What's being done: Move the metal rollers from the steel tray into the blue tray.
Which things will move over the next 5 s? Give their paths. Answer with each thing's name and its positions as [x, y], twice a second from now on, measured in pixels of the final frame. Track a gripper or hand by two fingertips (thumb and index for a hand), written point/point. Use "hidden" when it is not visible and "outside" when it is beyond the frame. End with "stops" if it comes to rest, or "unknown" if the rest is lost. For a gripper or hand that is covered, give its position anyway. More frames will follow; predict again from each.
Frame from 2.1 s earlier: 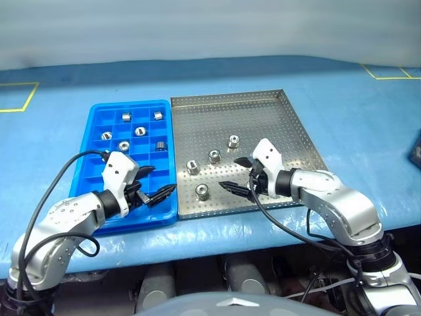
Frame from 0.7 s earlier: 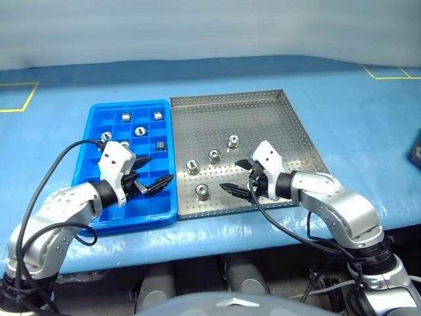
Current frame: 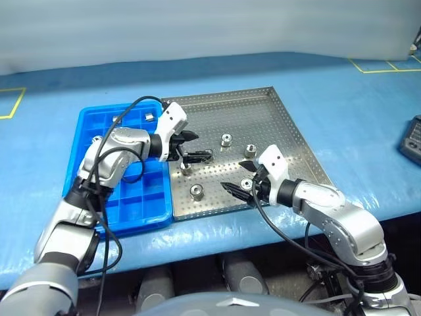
metal roller: [207, 156] [197, 157] [196, 157] [196, 156] [184, 137] [145, 137] [112, 153] [114, 161] [118, 167] stops
metal roller: [186, 168] [176, 169] [175, 170] [175, 170] [177, 169] hidden hidden hidden [194, 167] [191, 167] [190, 167]
metal roller: [197, 192] [188, 193] [187, 193] [187, 193] [189, 192] hidden hidden hidden [203, 191] stops
metal roller: [226, 140] [215, 139] [214, 139] [214, 139] [216, 139] [229, 141] [242, 143] [241, 142] [235, 141] [231, 141] [230, 141]
metal roller: [251, 151] [239, 148] [238, 148] [238, 148] [240, 149] [253, 152] [265, 156] [264, 156] [258, 153] [254, 152] [254, 152]
metal roller: [247, 185] [237, 182] [236, 182] [237, 182] [238, 183] hidden hidden hidden hidden hidden hidden
left gripper: [199, 136]/[212, 155] [192, 144]/[205, 161] [193, 147]/[205, 165] [194, 149]/[201, 161] [183, 133]/[191, 142] [141, 135]/[154, 140] [106, 152]/[121, 154] [111, 145]/[132, 145] [121, 127]/[152, 126] [129, 132]/[158, 135] [168, 137]/[185, 157]
right gripper: [238, 163]/[220, 183] [243, 164]/[224, 182] [243, 163]/[223, 181] [242, 161]/[223, 180] [236, 159]/[217, 179] [205, 162]/[189, 188] [178, 167]/[165, 197] [188, 165]/[174, 194] [206, 162]/[189, 187] [210, 162]/[193, 186] [210, 166]/[193, 190]

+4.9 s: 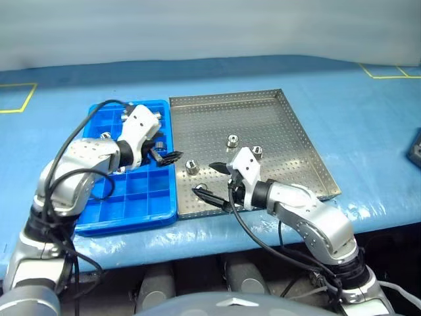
metal roller: [119, 169] hidden hidden hidden hidden [128, 163] [126, 163] [125, 164] hidden hidden hidden
metal roller: [192, 167] [183, 168] [169, 170] [168, 170] [169, 131] [123, 149] [105, 171] [104, 185] hidden hidden hidden
metal roller: [201, 192] [193, 192] [182, 194] [182, 194] [184, 194] hidden hidden hidden [203, 191] [192, 193] [182, 195]
metal roller: [232, 141] [222, 140] [207, 139] [207, 139] [209, 139] [233, 142] [241, 143] [239, 142] [234, 141] [220, 139] [207, 139]
metal roller: [257, 153] [246, 150] [232, 147] [232, 147] [234, 147] [257, 154] [264, 155] [263, 155] [258, 153] [244, 150] [232, 147]
metal roller: hidden hidden [231, 182] [231, 182] [232, 182] hidden hidden hidden hidden [241, 184] [231, 181]
left gripper: [163, 134]/[184, 153] [185, 145]/[191, 172] [176, 158]/[176, 182] [172, 162]/[170, 178] [169, 123]/[179, 134] [119, 145]/[133, 149] [98, 169]/[114, 168] [101, 176]/[120, 174] [134, 148]/[163, 153] [184, 150]/[193, 174] [187, 174]/[185, 201]
right gripper: [209, 165]/[191, 190] [216, 170]/[198, 192] [218, 169]/[198, 189] [218, 168]/[197, 188] [211, 164]/[192, 186] [182, 172]/[168, 202] [173, 176]/[161, 209] [180, 176]/[167, 206] [206, 169]/[190, 195] [226, 172]/[208, 193] [229, 172]/[209, 191]

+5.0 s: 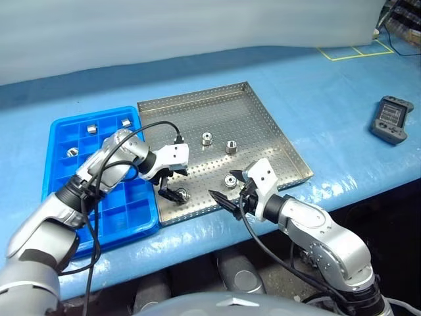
metal roller: hidden hidden hidden hidden [128, 164] [129, 163] [129, 164] hidden hidden [111, 172] [117, 170]
metal roller: hidden hidden hidden [98, 188] [105, 182] [110, 179] [107, 181] [102, 185] [97, 188] [92, 191] [97, 188]
metal roller: [182, 195] [182, 195] [184, 191] [144, 158] [116, 173] [121, 195] [125, 204] hidden hidden [111, 214] hidden
metal roller: [207, 139] [208, 139] [208, 139] [227, 141] [241, 143] [245, 144] [244, 144] hidden hidden [227, 141] [212, 139]
metal roller: [232, 147] [232, 147] [232, 147] [251, 152] [264, 155] [268, 157] [266, 156] [262, 154] [257, 153] [252, 152] [258, 154]
metal roller: [231, 181] [231, 181] [231, 181] hidden hidden hidden hidden [257, 190] hidden hidden hidden
left gripper: [187, 174]/[185, 201] [184, 184]/[178, 207] [186, 182]/[184, 197] [139, 152]/[149, 162] [108, 169]/[125, 173] [111, 191]/[134, 191] [117, 183]/[151, 182] [134, 156]/[167, 157] [156, 159]/[186, 168] [177, 163]/[204, 179] [165, 164]/[193, 179]
right gripper: [229, 172]/[209, 191] [226, 171]/[205, 190] [225, 170]/[205, 190] [206, 167]/[189, 191] [183, 168]/[169, 198] [177, 171]/[164, 201] [194, 160]/[177, 185] [225, 138]/[201, 151] [229, 138]/[207, 146] [233, 138]/[213, 141] [217, 136]/[203, 140]

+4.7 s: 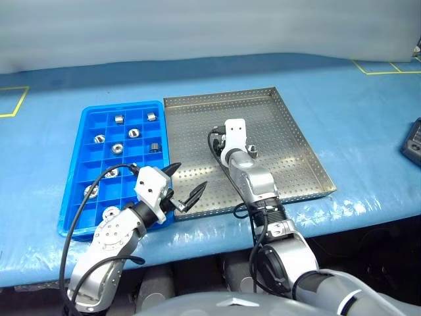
metal roller: [111, 172] [121, 168] [132, 163] [136, 161] [137, 160] [129, 164] [107, 175] [104, 177] [111, 173] [119, 169] [127, 165]
metal roller: [91, 192] [101, 185] [112, 178] [116, 176] [117, 175] [109, 180] [87, 196] [84, 197] [90, 193] [98, 187] [107, 182]
metal roller: [111, 214] hidden hidden [132, 200] [134, 200] [126, 204] [107, 218] [105, 219] hidden hidden hidden
metal roller: [227, 141] [202, 137] [176, 134] [170, 145] [164, 154] [153, 161] [132, 169] [130, 170] [136, 168] [144, 165] [152, 162]
metal roller: [251, 151] [262, 155] [273, 159] [277, 160] [278, 161] hidden [244, 149] [246, 150] [229, 150] [207, 149] [186, 154]
metal roller: hidden hidden [266, 192] [270, 194] [271, 195] [263, 192] [245, 184] [242, 184] hidden hidden hidden
left gripper: [182, 163]/[207, 182] [155, 165]/[184, 177] [128, 167]/[160, 173] [126, 171]/[160, 174] [132, 168]/[164, 174] [151, 161]/[182, 171] [174, 157]/[202, 171] [176, 159]/[203, 174] [166, 163]/[195, 176] [155, 168]/[185, 179] [142, 175]/[174, 184]
right gripper: [233, 139]/[216, 142] [207, 134]/[194, 139] [180, 129]/[171, 137] [180, 133]/[168, 142] [180, 133]/[167, 145] [214, 130]/[192, 137] [251, 138]/[227, 141] [254, 147]/[230, 150] [235, 147]/[215, 151] [211, 145]/[198, 151] [188, 148]/[179, 156]

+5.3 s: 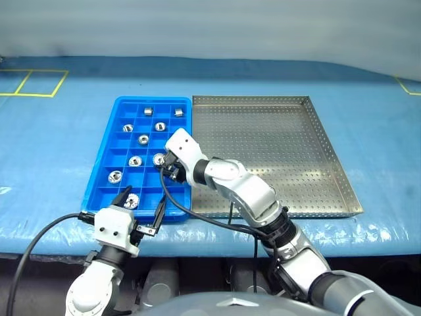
metal roller: [135, 161] [138, 160] [129, 165] [111, 173] [109, 174] [120, 169] [135, 161] [147, 157] stops
metal roller: [115, 176] [118, 175] [108, 182] [91, 193] [89, 194] [100, 186] [115, 177] [127, 171] stops
metal roller: [131, 201] [134, 200] [126, 205] [111, 215] [105, 219] hidden [132, 201] [141, 196] stops
metal roller: [159, 159] [162, 159] [153, 162] [136, 168] [135, 168] [145, 164] [159, 160] [172, 156] stops
metal roller: [172, 171] [177, 180] [169, 182] [159, 185] hidden [165, 183] [172, 181] hidden hidden hidden hidden
metal roller: [269, 194] [271, 194] hidden [248, 186] [235, 180] [220, 171] [184, 169] [159, 191] [162, 196] [159, 196] [159, 196]
left gripper: [131, 186]/[165, 194] [136, 181]/[171, 192] [155, 172]/[187, 187] [174, 167]/[202, 186] [172, 170]/[200, 189] [156, 173]/[187, 188] [127, 188]/[163, 196] [109, 200]/[149, 203] [117, 196]/[156, 200] [124, 190]/[163, 196] [127, 190]/[164, 197]
right gripper: [176, 165]/[165, 174] [181, 167]/[170, 178] [211, 156]/[194, 168] [244, 163]/[224, 176] [240, 170]/[224, 185] [224, 164]/[211, 175] [187, 163]/[177, 175] [161, 183]/[153, 199] [165, 176]/[156, 203] [168, 172]/[160, 200] [168, 173]/[161, 201]
white-gloved human hand: outside outside outside outside outside outside outside outside outside [223, 117]/[220, 110] [168, 153]/[162, 149]

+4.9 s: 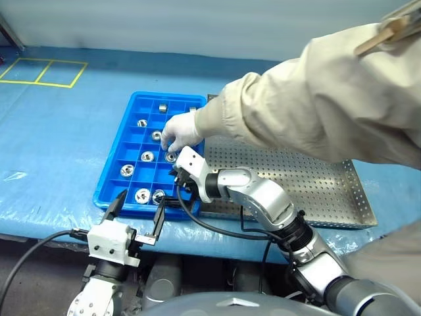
metal roller: [143, 196] [143, 196] [143, 196] [143, 196] [143, 196] [142, 197] [141, 197] [142, 197] [142, 195] [144, 193] [153, 162]
left gripper: [126, 190]/[164, 197] [128, 190]/[164, 198] [129, 190]/[166, 199] [131, 189]/[167, 199] [133, 189]/[169, 199] [133, 189]/[169, 200] [134, 190]/[170, 201] [135, 190]/[171, 201] stops
right gripper: [168, 172]/[160, 201] [168, 174]/[161, 202] [169, 174]/[162, 203] [170, 176]/[163, 205] [171, 177]/[163, 206] [171, 178]/[160, 207] [174, 177]/[162, 206] [176, 176]/[164, 205] [177, 176]/[164, 205] [177, 175]/[163, 203] [179, 170]/[164, 199]
white-gloved human hand: [170, 151]/[163, 148] [162, 158]/[158, 150] [153, 177]/[145, 172] [149, 194]/[138, 187] [158, 200]/[149, 188] [162, 201]/[153, 189] [152, 201]/[137, 193] [148, 202]/[125, 194] [153, 203]/[129, 192] [152, 201]/[125, 192] [147, 161]/[134, 160]

